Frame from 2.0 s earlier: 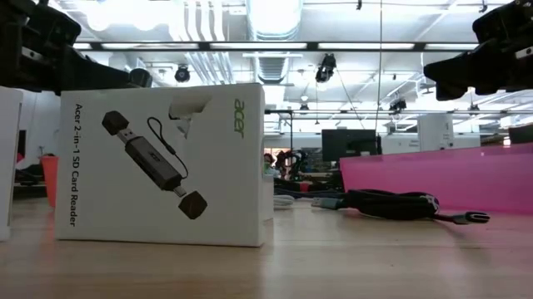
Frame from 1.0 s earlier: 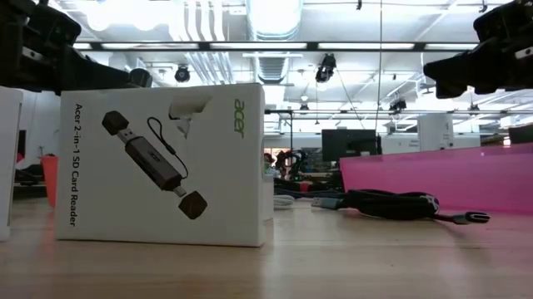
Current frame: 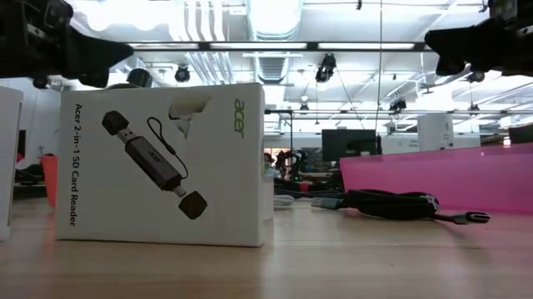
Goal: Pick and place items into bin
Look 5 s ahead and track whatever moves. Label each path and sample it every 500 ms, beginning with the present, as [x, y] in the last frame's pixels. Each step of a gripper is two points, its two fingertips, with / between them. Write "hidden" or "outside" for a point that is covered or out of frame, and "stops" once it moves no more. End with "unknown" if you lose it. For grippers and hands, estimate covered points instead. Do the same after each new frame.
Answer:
robot's left gripper: [129, 49]/[128, 49] [130, 35]/[130, 35] [137, 35]/[135, 34] [139, 27]/[136, 24] [142, 37]/[138, 34] [145, 44]/[142, 42] [147, 49]/[144, 47] stops
robot's right gripper: [425, 36]/[424, 37] [416, 29]/[411, 33] [394, 22]/[389, 27] [370, 31]/[365, 34] [347, 42]/[343, 46] [345, 38]/[340, 47] [348, 47]/[340, 56] [344, 80]/[336, 88] [361, 136]/[352, 139] [362, 146]/[353, 148] [369, 173]/[359, 173]

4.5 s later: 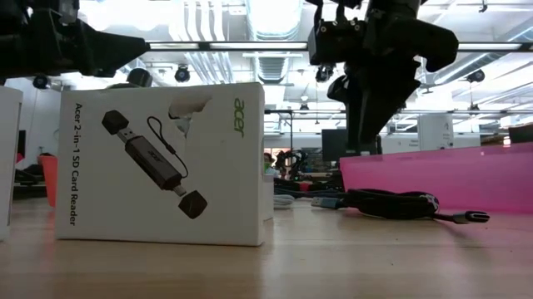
robot's right gripper: [362, 146]/[353, 148] [369, 173]/[359, 173] [361, 171]/[351, 172] [362, 173]/[351, 175] [366, 185]/[354, 186] [364, 193]/[352, 193] [362, 196]/[349, 196] [368, 202]/[354, 201] [372, 212]/[358, 209] stops

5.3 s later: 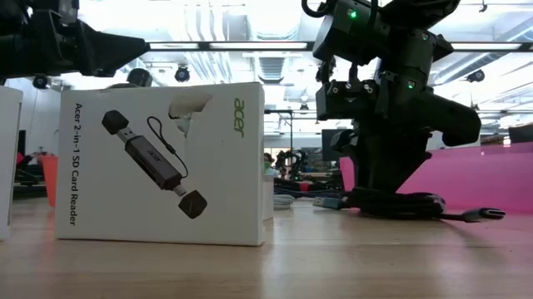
coiled black USB cable: [401, 205] [396, 202] [395, 198] [395, 190] [403, 172] [418, 168] [435, 155] [445, 132] [452, 121] [459, 114] [471, 117]
robot's right gripper: [368, 213]/[362, 212] [366, 213]/[364, 212] [367, 213]/[365, 213] [360, 199]/[358, 199] [368, 183]/[366, 184] [389, 181]/[387, 181] [411, 170]/[409, 170] [424, 148]/[422, 148] [416, 113]/[414, 114] [437, 117]/[435, 117] [460, 124]/[459, 124]

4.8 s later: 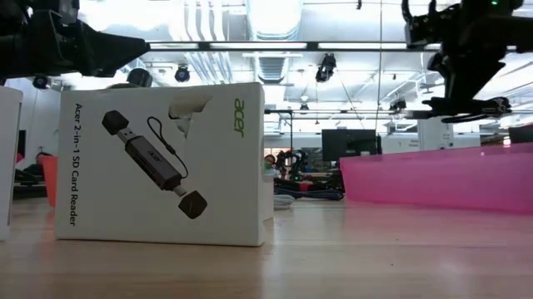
coiled black USB cable: [464, 110] [480, 124] [494, 133] hidden hidden hidden hidden hidden hidden hidden hidden
robot's right gripper: [451, 118]/[450, 118] [474, 135]/[473, 135] [483, 137]/[483, 136] [484, 137]/[484, 136] [485, 138]/[483, 136] [459, 132]/[458, 130] [422, 119]/[422, 118] [402, 118]/[401, 116] [369, 100]/[370, 97] [353, 86]/[355, 86] [338, 126]/[340, 123]

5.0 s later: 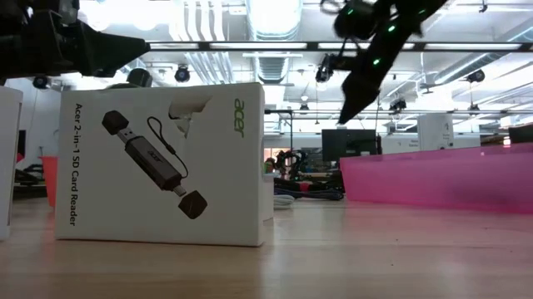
black cable with red strap: [308, 187] [308, 187] [308, 187] [308, 187] [308, 187] [309, 187] [310, 186] [310, 153] [311, 113] [349, 107] [396, 111]
robot's right gripper: [338, 126]/[340, 123] [313, 154]/[315, 153] [313, 181]/[317, 181] [313, 186]/[316, 186] [316, 197]/[319, 196] [317, 196]/[319, 196] [320, 196]/[320, 196] [319, 175]/[319, 175] [316, 122]/[316, 123] [353, 103]/[354, 104] [400, 111]/[401, 111]

